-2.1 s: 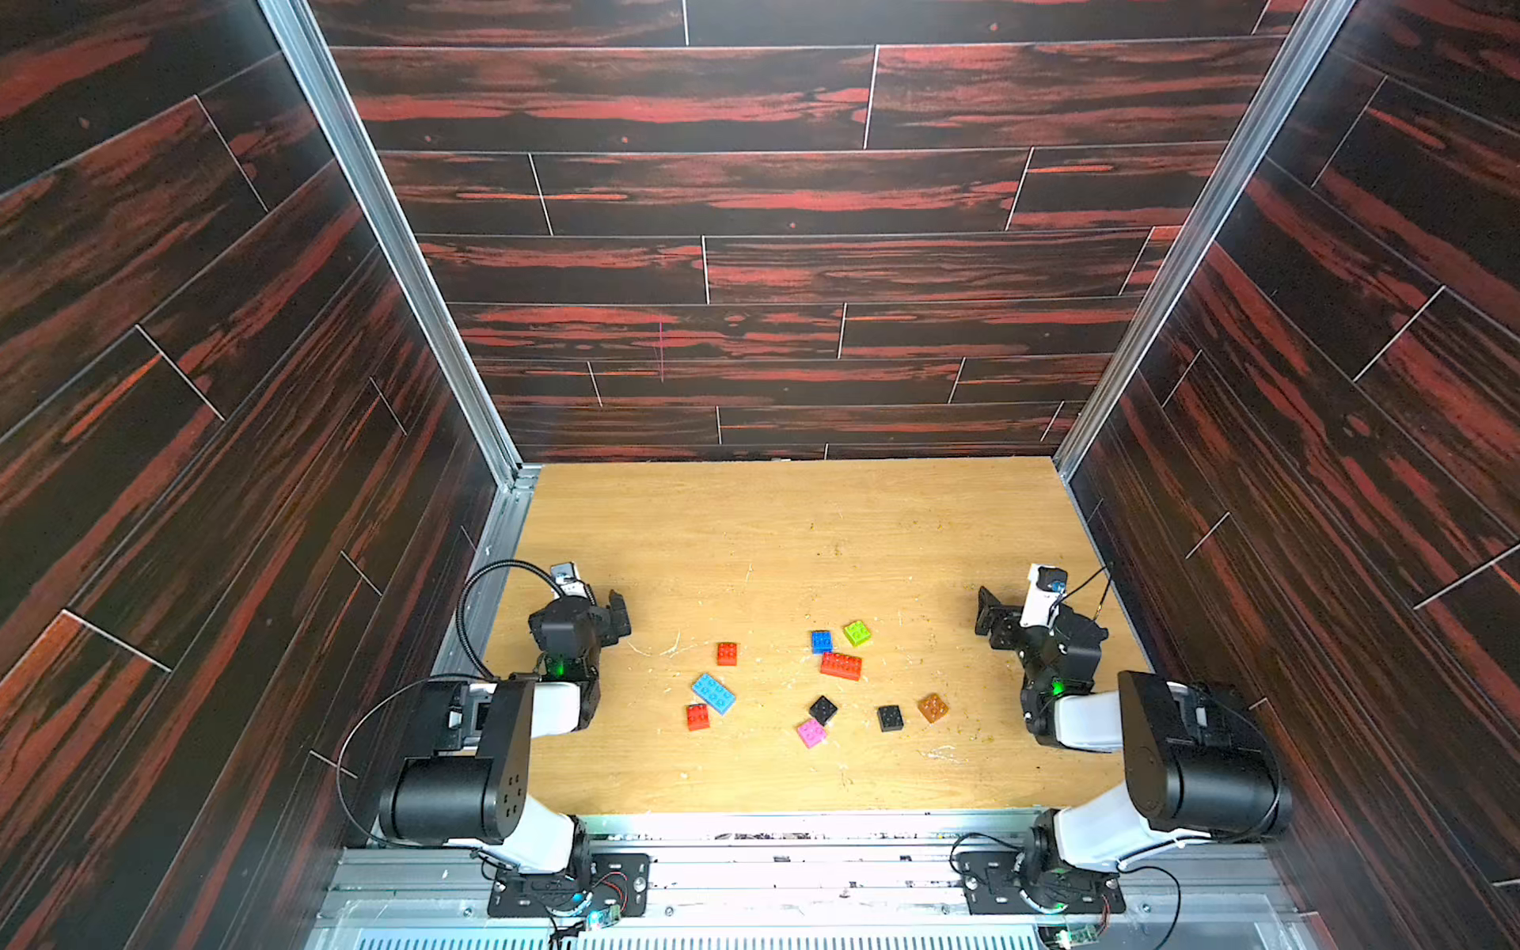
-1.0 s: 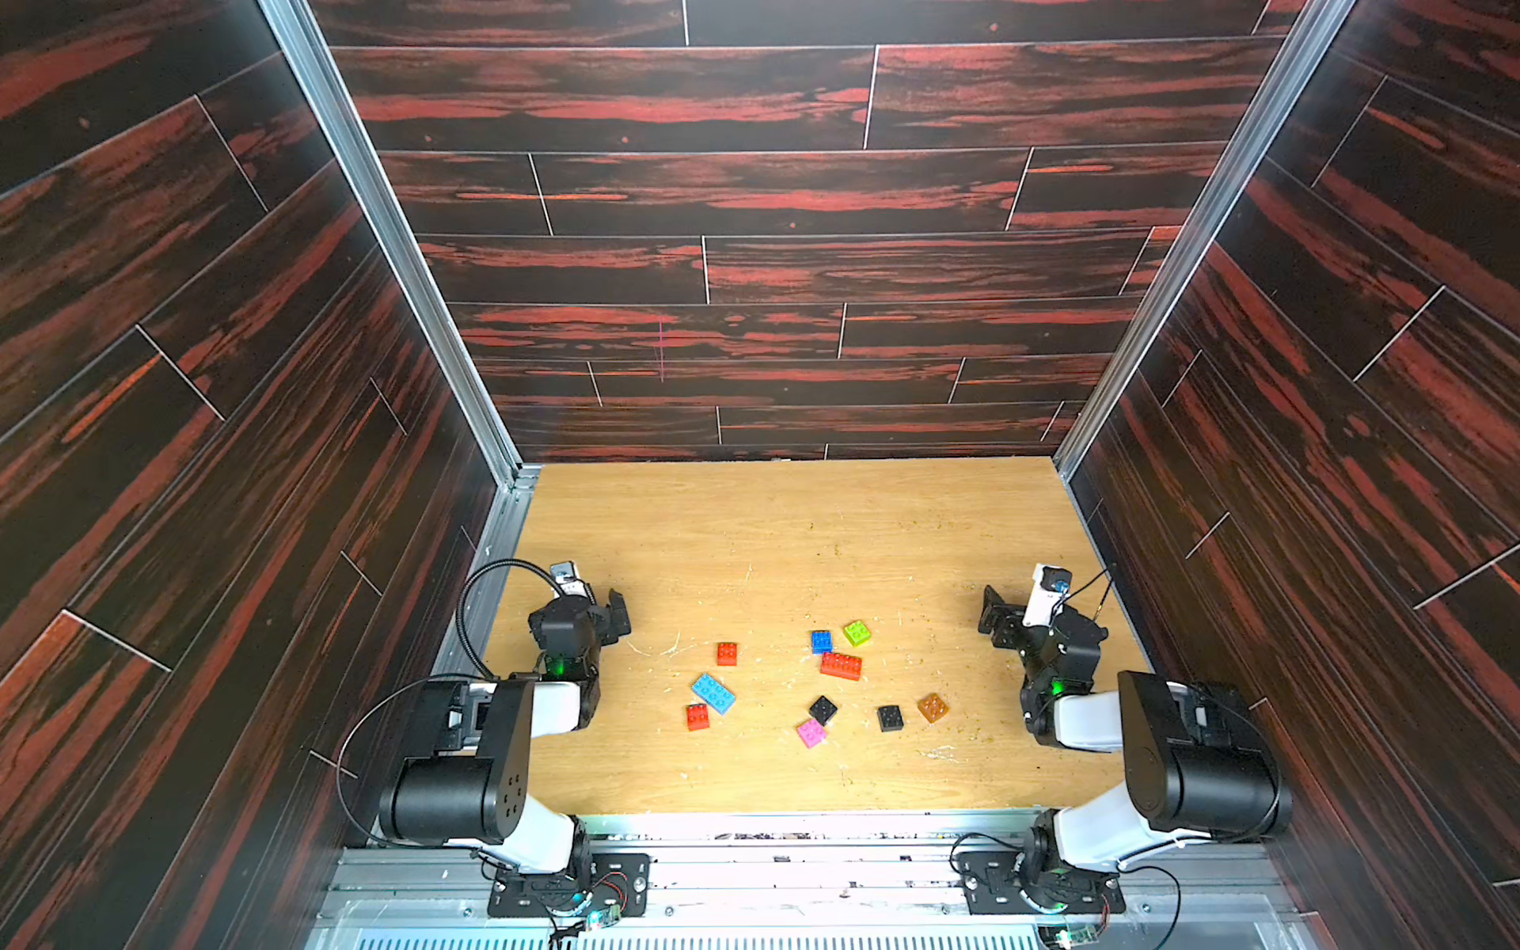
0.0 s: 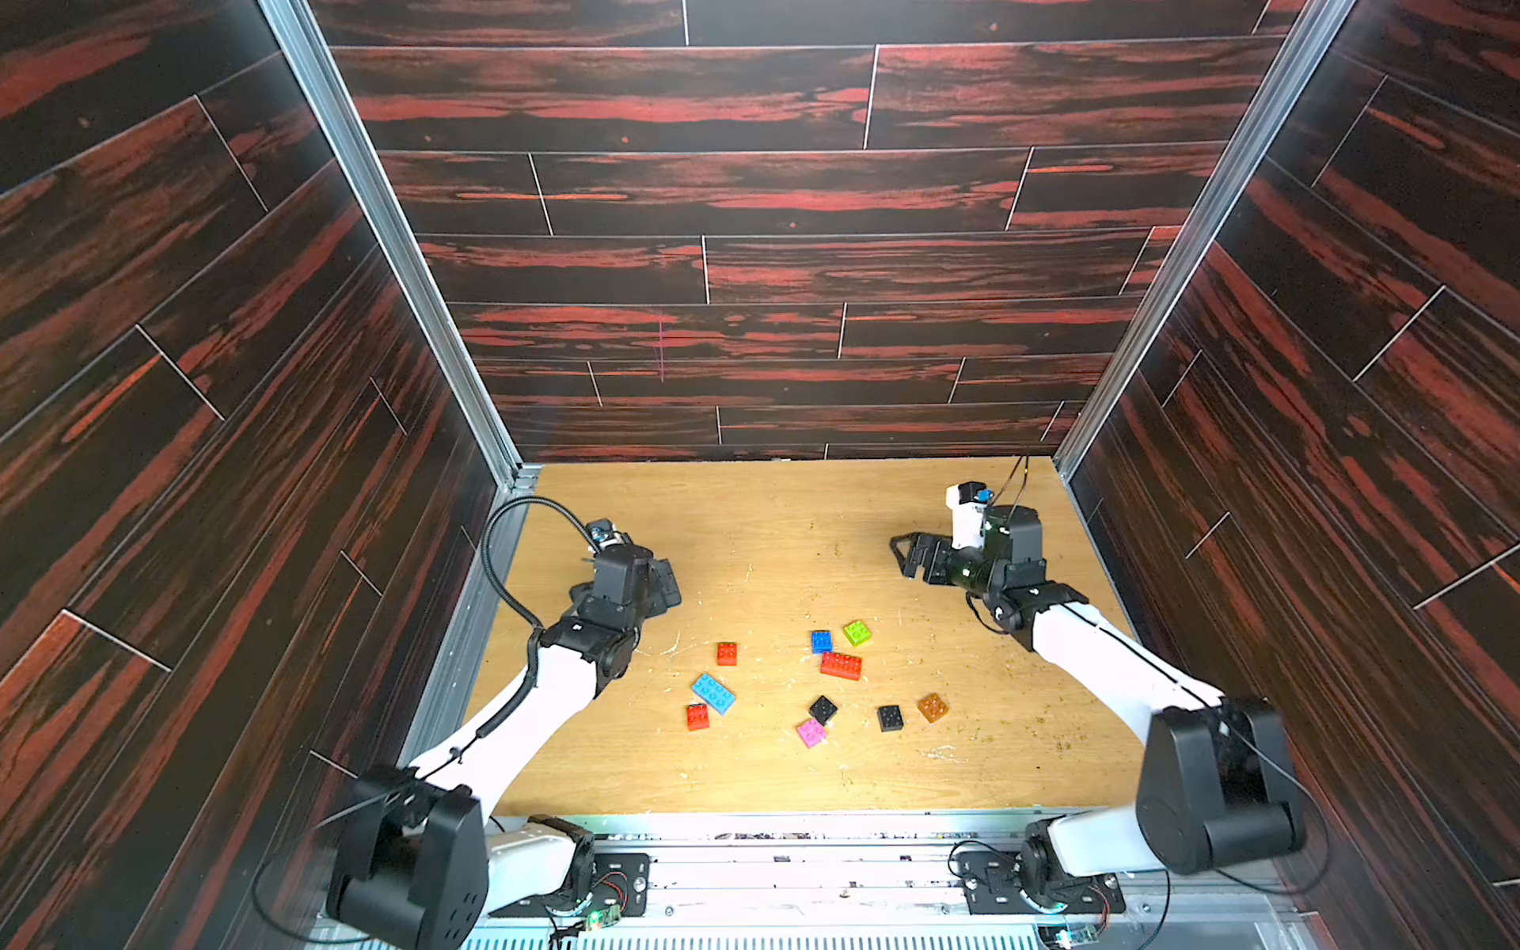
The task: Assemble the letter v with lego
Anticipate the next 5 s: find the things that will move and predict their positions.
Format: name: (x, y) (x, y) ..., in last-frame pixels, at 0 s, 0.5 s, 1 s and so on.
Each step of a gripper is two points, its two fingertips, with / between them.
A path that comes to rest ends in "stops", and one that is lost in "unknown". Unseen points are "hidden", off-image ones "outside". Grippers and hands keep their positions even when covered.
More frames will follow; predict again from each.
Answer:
left gripper: (606, 570)/(665, 565) (665, 614)/(710, 633) (698, 656)/(733, 676) (699, 676)/(731, 699) (700, 681)/(729, 703) (703, 684)/(727, 701) (703, 634)/(723, 648) (712, 575)/(731, 588) (725, 559)/(744, 573) stops
right gripper: (905, 575)/(891, 541) (861, 620)/(841, 589) (853, 635)/(831, 604) (853, 636)/(831, 606) (853, 636)/(831, 606) (853, 636)/(831, 606) (854, 639)/(833, 608) (856, 642)/(837, 612) (855, 641)/(837, 614) (849, 636)/(833, 610) (845, 633)/(828, 609)

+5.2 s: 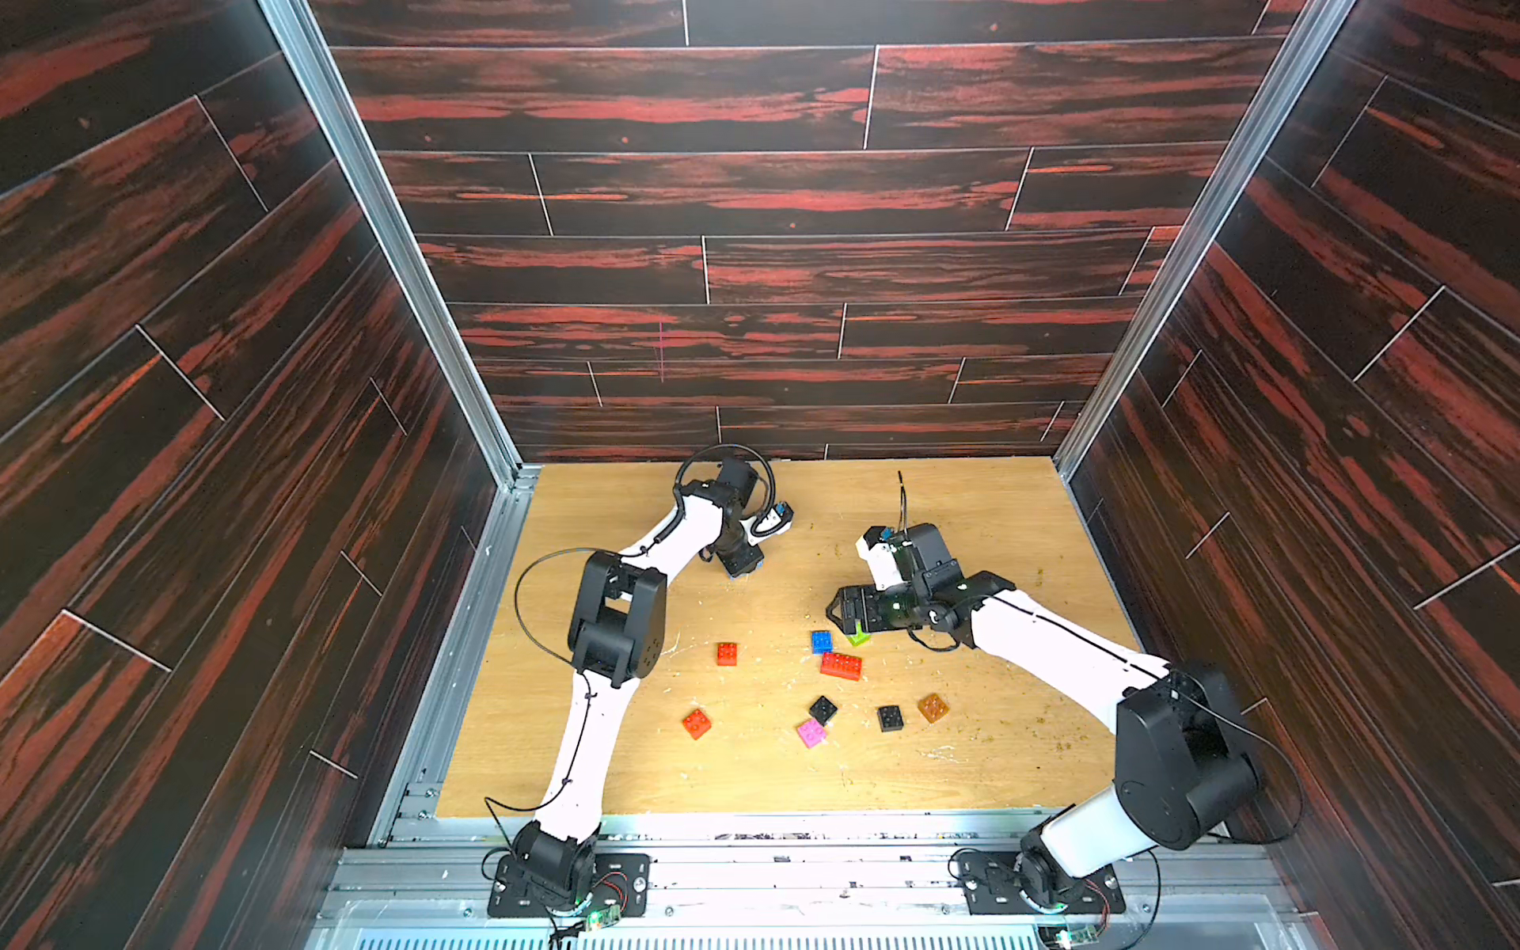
left gripper: (729, 560)/(746, 575) (723, 560)/(747, 579) (701, 578)/(734, 594) (686, 646)/(723, 659) (683, 704)/(721, 717) (682, 722)/(720, 736) (684, 724)/(718, 739) (688, 724)/(716, 738) (691, 724)/(715, 737) (695, 690)/(719, 700) (711, 663)/(735, 670)
right gripper: (843, 632)/(826, 608) (841, 632)/(823, 608) (838, 642)/(819, 619) (835, 670)/(811, 646) (835, 685)/(809, 659) stops

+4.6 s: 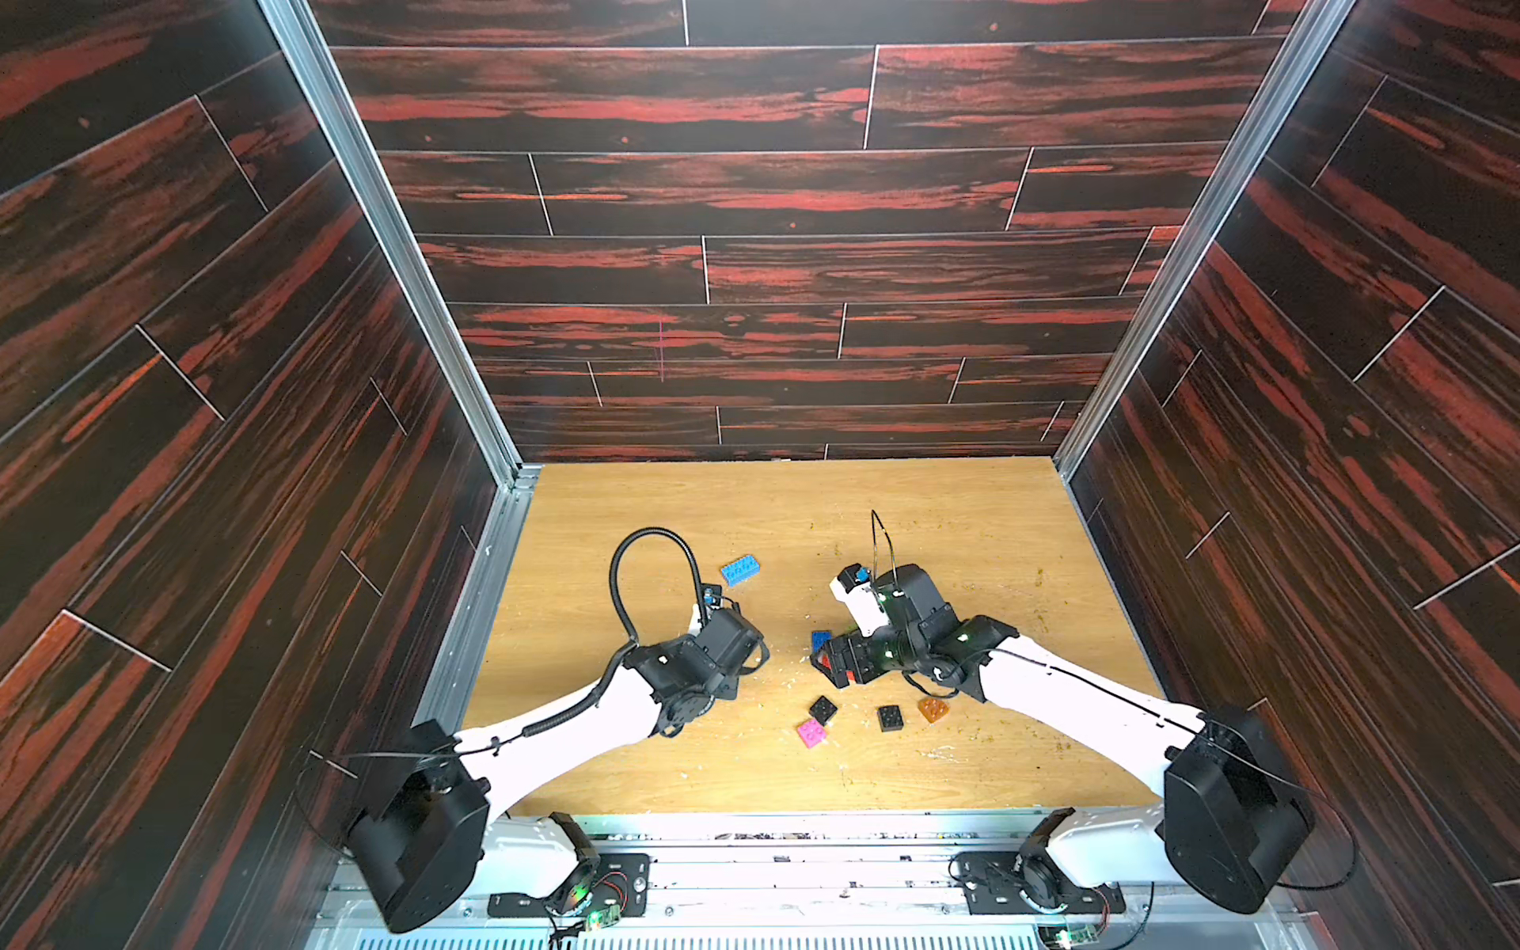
left gripper: (696, 682)/(720, 691) (715, 658)/(739, 665) (717, 655)/(741, 663) (716, 658)/(740, 665) (715, 660)/(739, 667) (717, 656)/(741, 665) stops

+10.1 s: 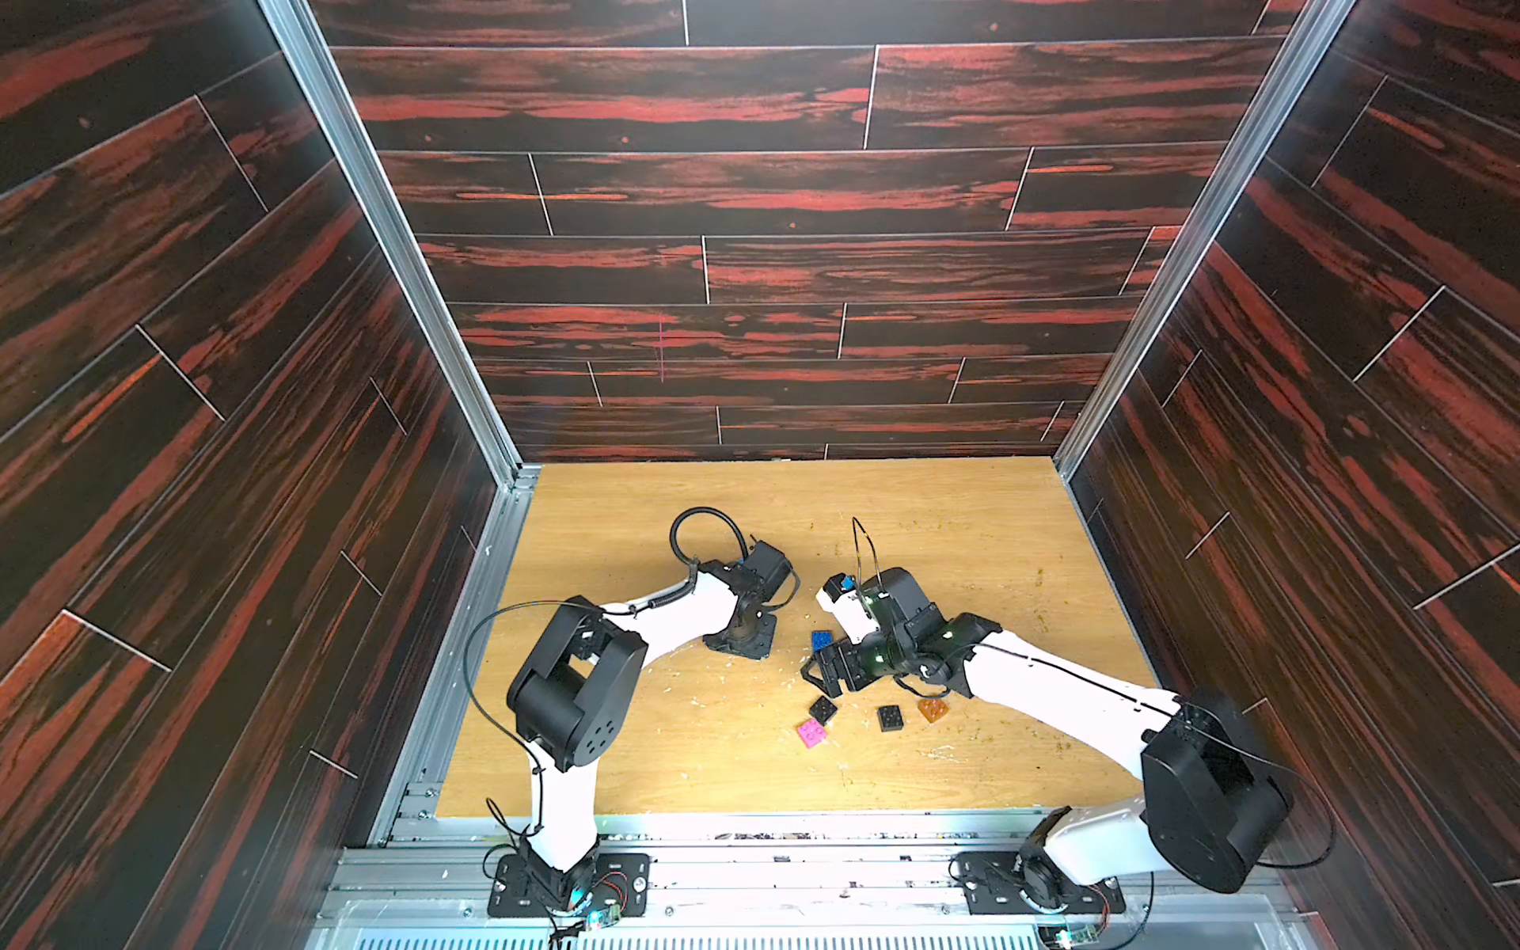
left gripper: (727, 639)/(751, 648) (727, 636)/(751, 646) (727, 636)/(751, 646) (726, 638)/(750, 647) (724, 645)/(748, 654) (722, 648)/(746, 658) (722, 647)/(746, 656) (722, 630)/(744, 640) (712, 588)/(732, 598) (707, 569)/(726, 579) (710, 571)/(729, 583)

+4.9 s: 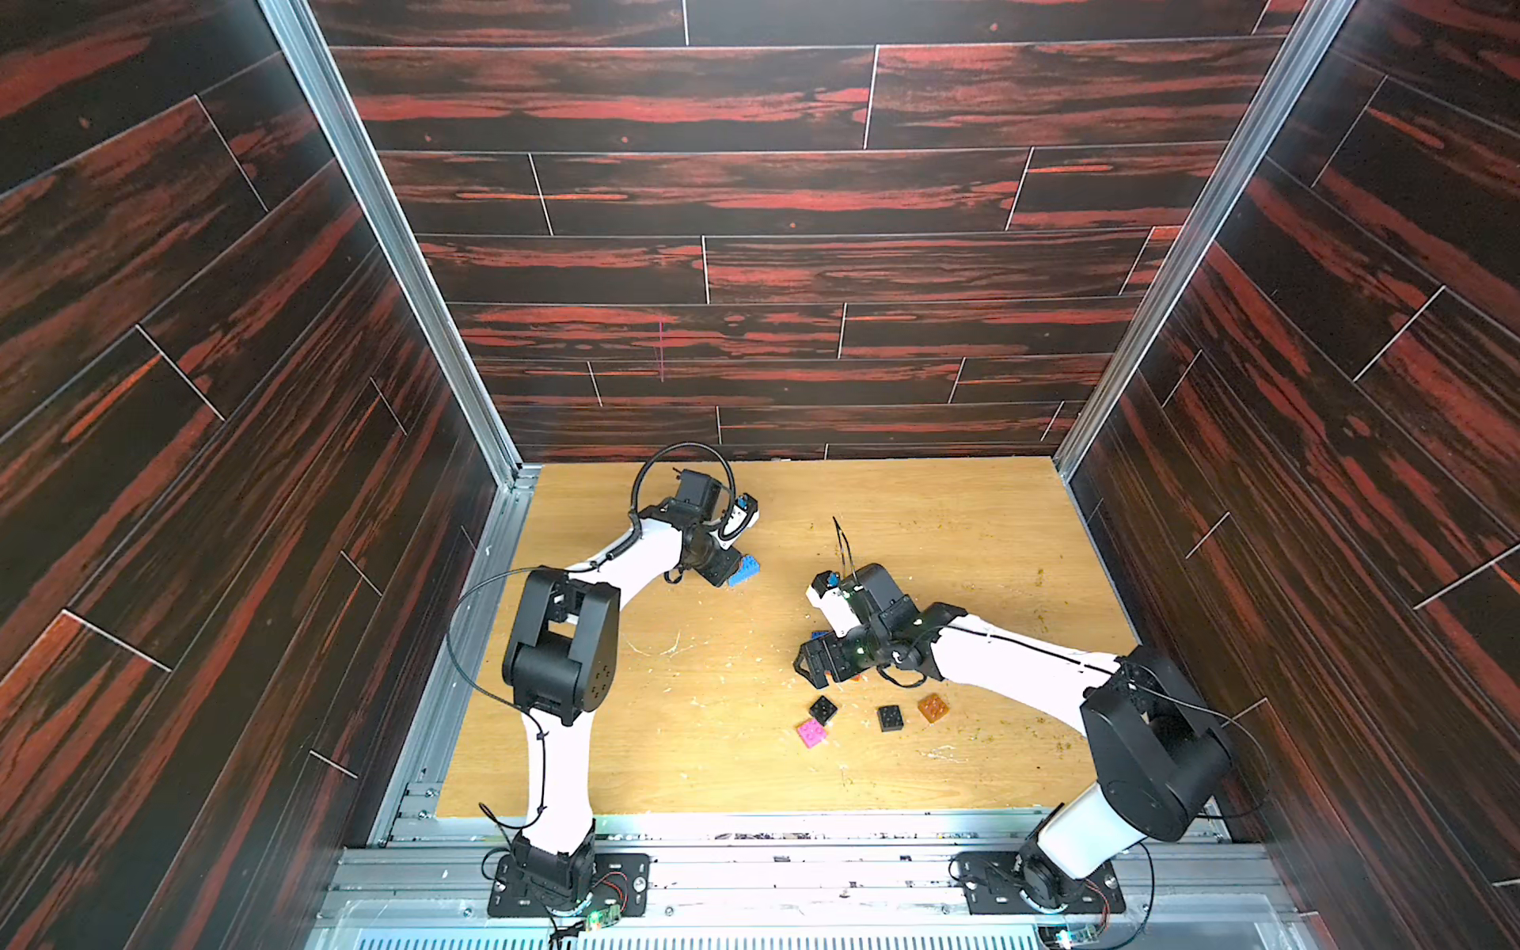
right gripper: (817, 686)/(793, 663) (807, 669)/(785, 645) (804, 660)/(782, 636) (803, 658)/(781, 634) (806, 659)/(785, 634) (809, 660)/(787, 634) stops

